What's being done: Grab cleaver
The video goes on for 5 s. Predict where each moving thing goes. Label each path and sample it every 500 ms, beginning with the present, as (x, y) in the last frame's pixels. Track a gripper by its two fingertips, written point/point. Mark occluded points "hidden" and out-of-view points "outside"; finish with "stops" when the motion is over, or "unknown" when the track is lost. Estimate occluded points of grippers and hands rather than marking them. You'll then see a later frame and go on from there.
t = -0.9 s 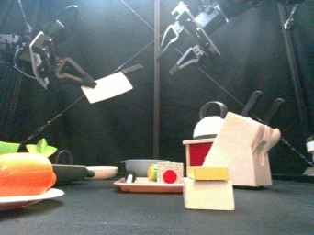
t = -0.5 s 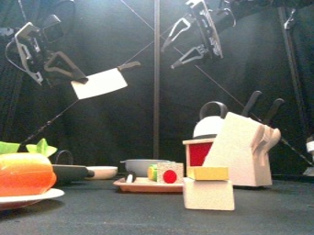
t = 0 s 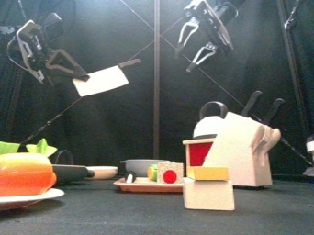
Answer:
white cleaver with black handle: (103, 79) (107, 87) (110, 91) (115, 98) (120, 109) (131, 119) (144, 129) (150, 131) (151, 123) (154, 118) (152, 115)
robot's left gripper: (86, 77)/(85, 74) (89, 82)/(88, 79) (87, 84)/(85, 82) (98, 89)/(97, 87) (102, 100)/(100, 98) (110, 104)/(109, 103) (122, 116)/(122, 116) (129, 117)/(128, 115) (127, 120)/(125, 118) (116, 100)/(111, 91) (122, 107)/(116, 100)
robot's right gripper: (173, 51)/(186, 67) (159, 45)/(163, 64) (157, 57)/(160, 74) (155, 71)/(157, 86) (156, 86)/(158, 97) (166, 97)/(166, 100) (183, 110)/(184, 113) (184, 106)/(184, 110) (186, 99)/(187, 102) (190, 97)/(191, 101) (187, 95)/(187, 99)

